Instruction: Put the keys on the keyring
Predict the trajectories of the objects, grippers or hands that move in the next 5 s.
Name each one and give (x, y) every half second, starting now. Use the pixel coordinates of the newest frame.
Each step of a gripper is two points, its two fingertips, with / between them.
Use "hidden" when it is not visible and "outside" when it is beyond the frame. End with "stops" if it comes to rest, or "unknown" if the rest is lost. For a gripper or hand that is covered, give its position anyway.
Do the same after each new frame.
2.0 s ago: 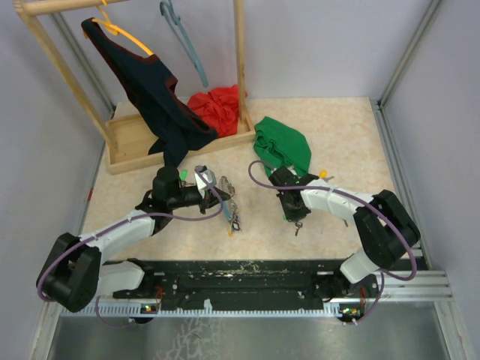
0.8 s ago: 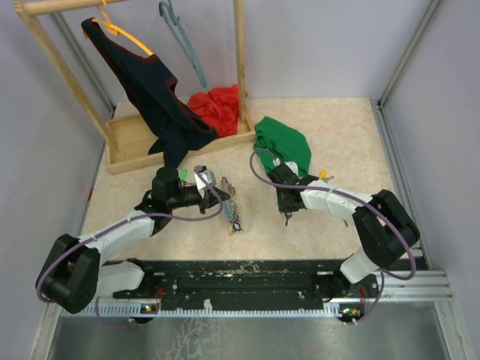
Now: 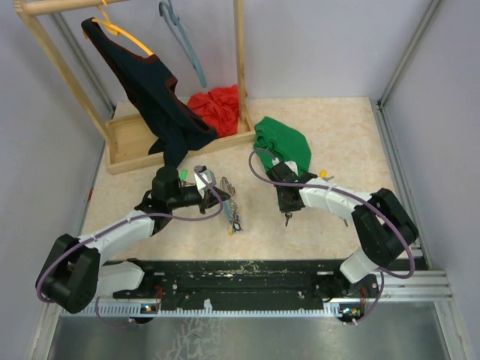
key with green tag: (287, 216) (287, 216) (287, 216) (277, 197) (264, 197) (251, 203) (242, 208) (240, 205) stops
robot's right gripper: (287, 209)/(290, 209) (288, 211)/(290, 211) (288, 212)/(289, 212) (280, 200)/(281, 199) (270, 187)/(270, 187) (251, 198)/(251, 198) (241, 204)/(241, 204) stops

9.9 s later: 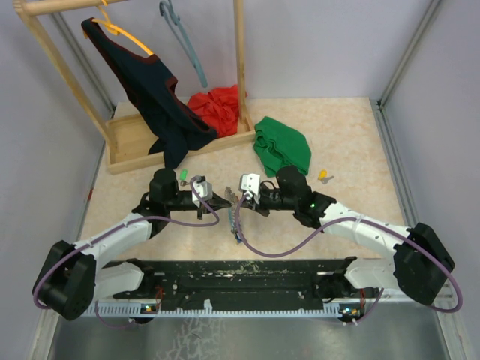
robot's left gripper: (231, 205)/(231, 205) (232, 205)/(232, 205) (232, 205)/(232, 205) (232, 207)/(232, 207) (232, 207)/(232, 207) (232, 205)/(232, 205) (232, 203)/(232, 203) (233, 202)/(233, 202) (233, 199)/(233, 199) (232, 198)/(232, 198) (228, 195)/(229, 197)

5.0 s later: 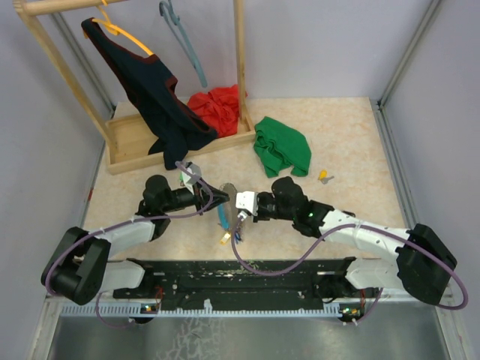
robot's left gripper: (228, 195)/(229, 197) (230, 199)/(231, 207) (236, 199)/(237, 207) (241, 206)/(241, 208) (241, 205)/(241, 205) (238, 204)/(238, 204) (236, 202)/(236, 202) (235, 200)/(235, 201) (231, 198)/(233, 206) (235, 199)/(236, 207) (238, 201)/(238, 206)

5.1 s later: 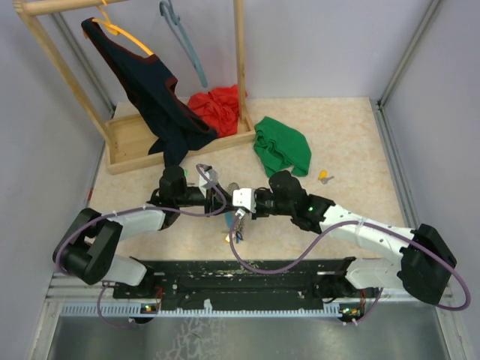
key with green tag: hidden hidden hidden hidden hidden hidden hidden hidden (245, 213) (245, 204) (245, 203)
robot's left gripper: (238, 202)/(238, 207) (239, 205)/(239, 205) (238, 201)/(238, 201) (236, 198)/(236, 198) (236, 198)/(236, 198) (236, 198)/(236, 198) (235, 197)/(235, 197) (236, 198)/(236, 198) (235, 202)/(235, 202) (243, 211)/(243, 211) (240, 209)/(242, 213)
robot's right gripper: (240, 203)/(240, 202) (240, 203)/(241, 203) (245, 202)/(245, 202) (244, 206)/(244, 205) (243, 206)/(244, 199) (237, 205)/(239, 195) (240, 198)/(240, 196) (242, 199)/(243, 196) (247, 204)/(250, 196) (252, 205)/(256, 198) (255, 215)/(260, 208)

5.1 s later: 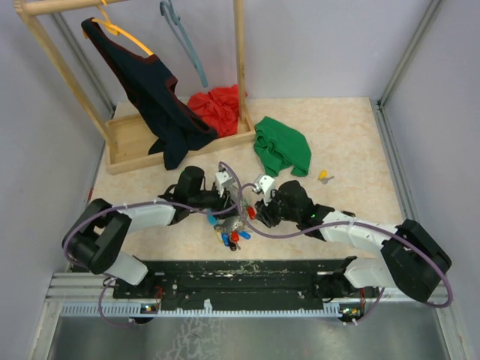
large metal keyring with blue handle and tagged keys: (231, 215) (231, 214) (222, 213) (218, 213) (222, 212) (226, 212) (227, 211) (227, 211) (226, 211) (223, 210) (221, 211)
key with green tag: (245, 203) (245, 204) (235, 200) (230, 197) (237, 201) (242, 201) (243, 200) (243, 201) (240, 201) (237, 202) (236, 202)
robot's left gripper: (238, 208)/(241, 213) (225, 209)/(233, 213) (208, 202)/(221, 202) (208, 199)/(224, 199) (222, 198)/(233, 199) (227, 204)/(236, 207) (224, 208)/(234, 210) (224, 207)/(234, 210) (225, 205)/(235, 208) (215, 204)/(225, 205) (221, 203)/(229, 204)
robot's right gripper: (255, 216)/(261, 209) (253, 218)/(258, 211) (247, 211)/(251, 204) (244, 206)/(248, 200) (244, 209)/(247, 203) (245, 209)/(248, 204) (248, 193)/(250, 189) (244, 202)/(246, 198) (241, 202)/(241, 201) (237, 193)/(237, 193) (235, 197)/(235, 197)

